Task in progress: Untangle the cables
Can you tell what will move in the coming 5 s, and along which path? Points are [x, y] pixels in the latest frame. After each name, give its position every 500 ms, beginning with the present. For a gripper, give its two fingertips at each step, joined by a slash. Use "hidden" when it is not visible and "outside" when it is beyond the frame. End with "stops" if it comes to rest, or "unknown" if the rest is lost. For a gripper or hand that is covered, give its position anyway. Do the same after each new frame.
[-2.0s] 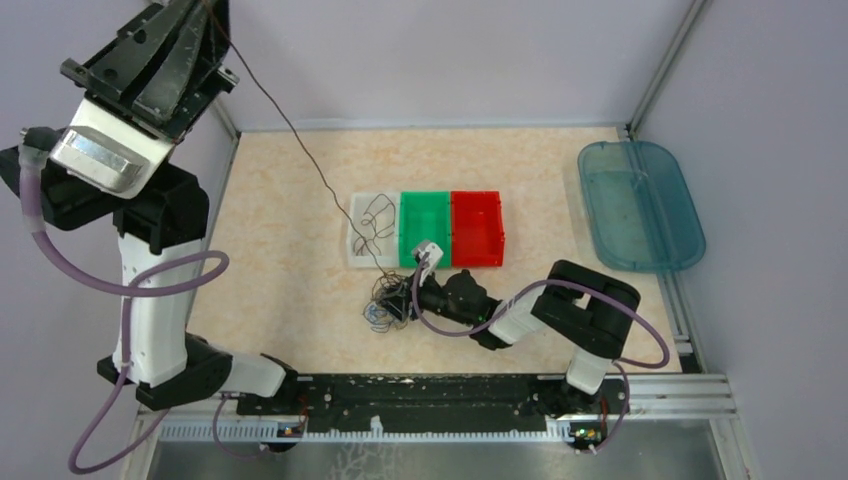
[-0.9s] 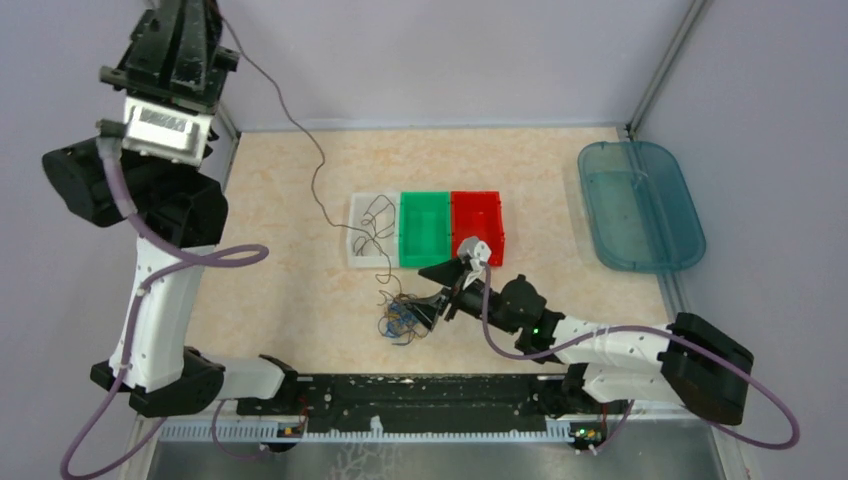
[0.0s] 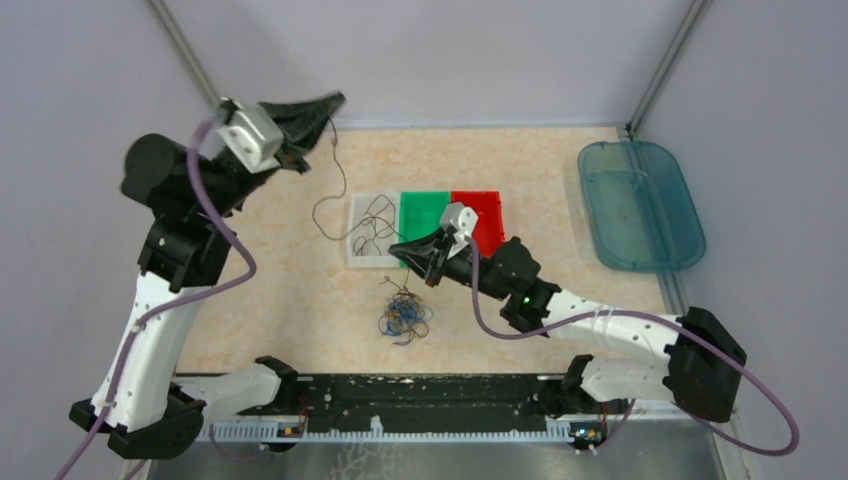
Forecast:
long brown cable: [355, 228] [395, 271] [392, 302] [393, 297] [393, 291] [394, 285] [394, 290] stops
robot's left gripper: [344, 96]/[344, 96] [395, 237]/[396, 245] [400, 254]/[400, 269] [399, 256]/[399, 265] [393, 252]/[393, 295] [384, 232]/[389, 279] [398, 250]/[396, 291] [400, 263]/[400, 264] [399, 251]/[399, 251] stops
robot's right gripper: [389, 248]/[389, 247] [392, 241]/[392, 240] [385, 238]/[386, 237] [381, 239]/[382, 238] [381, 239]/[381, 238] [380, 242]/[381, 241] [376, 240]/[376, 239] [375, 240]/[375, 240] [402, 258]/[412, 232] [396, 270]/[408, 251] [377, 270]/[386, 250]

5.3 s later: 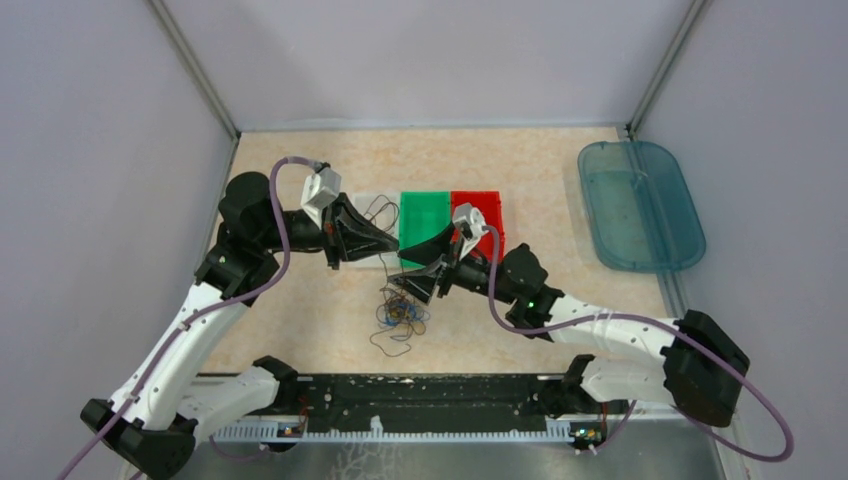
long brown cable: [392, 297] [391, 295] [381, 271] [368, 232] [356, 194] [304, 99] [312, 68] [376, 176] [378, 200] [378, 203] [378, 212]
short brown cable: [401, 308] [402, 308] [403, 307] [404, 305] [405, 302] [414, 295] [431, 288] stops
robot's left gripper: [399, 245]/[399, 245] [400, 245]/[400, 245] [396, 227]/[396, 227] [379, 178]/[379, 178] [348, 107]/[348, 107] outside outside [378, 134]/[378, 134] [377, 149]/[377, 149] [379, 150]/[379, 150] [380, 174]/[380, 174]
robot's right gripper: [388, 276]/[397, 253] [378, 276]/[388, 254] [372, 282]/[379, 272] [383, 297]/[391, 288] [411, 308]/[412, 308] [431, 308]/[432, 307] [450, 305]/[450, 305] [451, 286]/[452, 286] stops

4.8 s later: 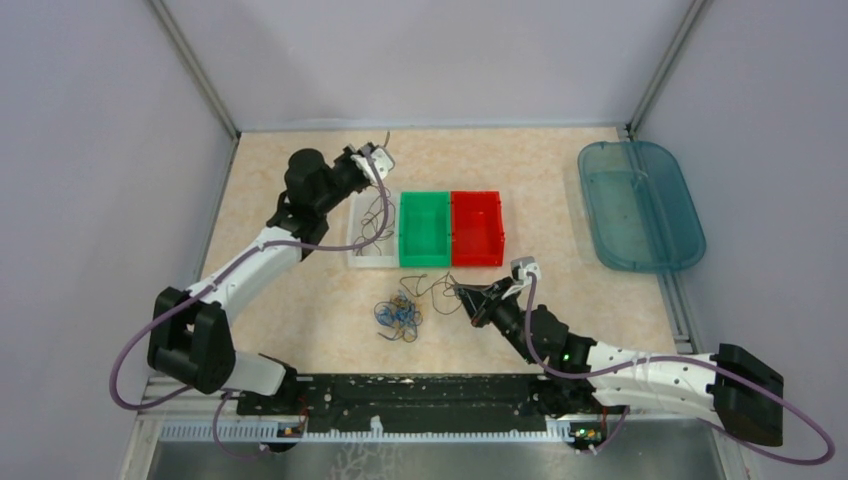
long brown cable: [378, 204] [378, 225] stops
short brown cable: [431, 290] [431, 290] [429, 288] [423, 284] [405, 279] [400, 268] [397, 254] [392, 234] [383, 201] [373, 171] [354, 162]
robot's left gripper: [380, 148]/[380, 148] [381, 202]/[381, 202] [378, 211]/[389, 231] [379, 180]/[391, 221] [404, 237]/[401, 280] [404, 265]/[404, 265] [399, 230]/[399, 230] [398, 196]/[398, 196] [386, 160]/[386, 160] [375, 142]/[375, 142] [357, 129]/[357, 129]
robot's right gripper: [456, 285]/[456, 285] [455, 286]/[456, 286] [451, 280]/[451, 280] [440, 271]/[440, 271] [405, 258]/[405, 257] [388, 256]/[388, 255] [413, 274]/[439, 245] [380, 286]/[405, 251] [385, 271]/[415, 242] [417, 270]/[451, 249] [421, 268]/[454, 249]

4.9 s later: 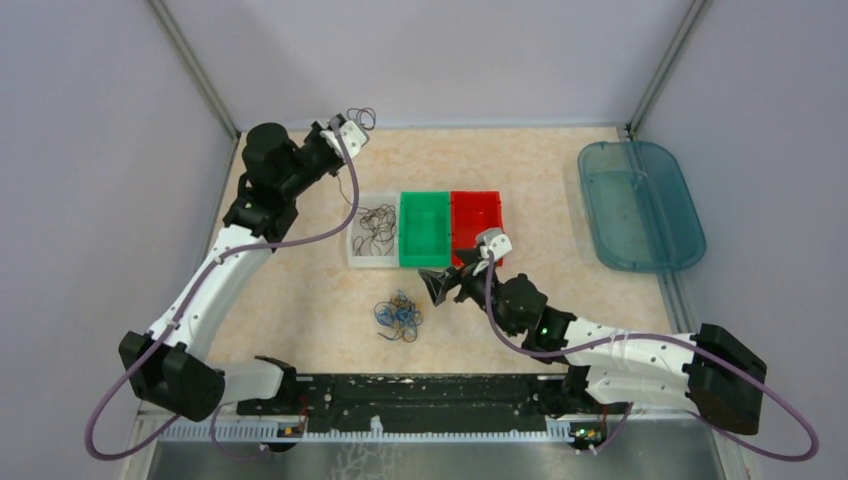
short brown cable: [354, 159] [355, 179] [377, 201] [378, 210] [379, 218] [379, 225] stops
blue cable: [399, 316] [399, 316] [399, 316] [399, 316] [399, 316] [399, 316] [399, 316] [401, 316] [407, 316] [414, 316] [419, 311]
tangle of blue, yellow and dark cables: [398, 318] [398, 318] [398, 318] [398, 318] [398, 318] [398, 318] [398, 318] [400, 319] [407, 325] [415, 330] [419, 330]
robot's left gripper: [358, 128]/[358, 128] [358, 144]/[358, 144] [379, 183]/[379, 183] [381, 216]/[381, 216] [370, 205]/[381, 229] [375, 192]/[384, 229] [380, 290]/[374, 318] [397, 303]/[389, 320] [397, 312]/[397, 312] [407, 292]/[407, 292] [414, 290]/[414, 290]
robot's right gripper: [421, 268]/[454, 249] [423, 265]/[455, 248] [425, 262]/[457, 246] [427, 261]/[458, 248] [427, 264]/[458, 250] [419, 275]/[446, 259] [416, 300]/[434, 285] [426, 293]/[443, 280] [427, 291]/[444, 279] [423, 299]/[445, 277] [413, 302]/[432, 273]

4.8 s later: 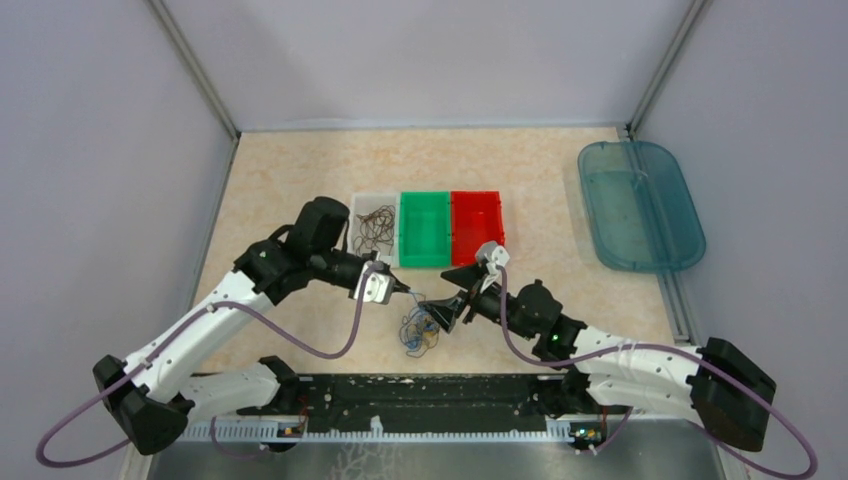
blue cable: [417, 316] [421, 306] [434, 294] [445, 268] [440, 182] [437, 138] [447, 208] [435, 217] [429, 223] stops
tangle of blue, yellow and dark cables: [419, 333] [419, 327] [429, 344] [445, 350] [450, 349] stops
robot's left gripper: [410, 292]/[410, 292] [419, 285]/[419, 285] [428, 274]/[428, 274] [433, 230]/[433, 230] [417, 143]/[417, 143] [382, 84]/[382, 84] [423, 186]/[423, 186] [430, 183]/[430, 183] [431, 189]/[431, 189] [421, 188]/[421, 188] [415, 183]/[415, 183]
robot's right gripper: [419, 300]/[441, 273] [404, 302]/[419, 276] [403, 290]/[419, 271] [420, 297]/[438, 282] [433, 299]/[451, 286] [439, 289]/[459, 275] [447, 261]/[471, 249] [455, 257]/[481, 247] [464, 252]/[489, 244] stops

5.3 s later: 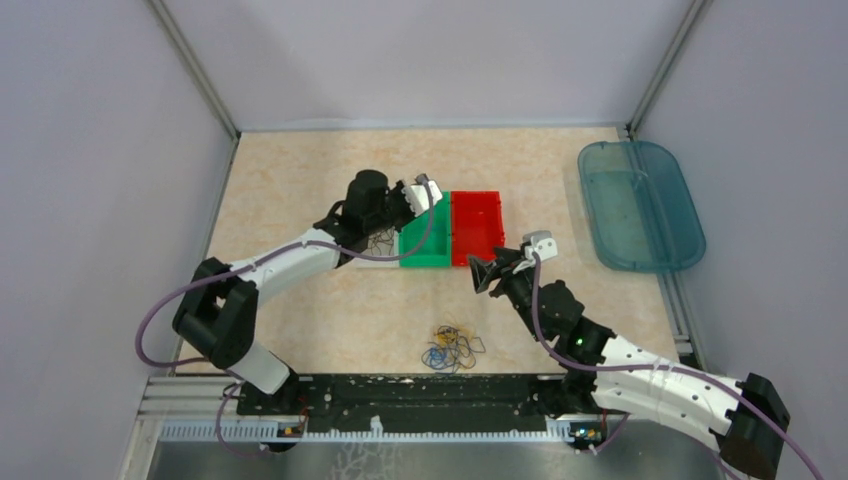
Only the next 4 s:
robot's left gripper: [421, 202]/[421, 202] [424, 199]/[432, 221] [416, 199]/[422, 241] [402, 248]/[397, 291] [402, 248]/[397, 292] [400, 256]/[396, 301] stops
robot's right gripper: [469, 254]/[493, 246] [469, 255]/[492, 248] [457, 275]/[481, 264] [451, 339]/[465, 331] [450, 344]/[458, 340] [447, 320]/[448, 319] [453, 333]/[466, 328] [450, 341]/[461, 337] [443, 335]/[447, 333]

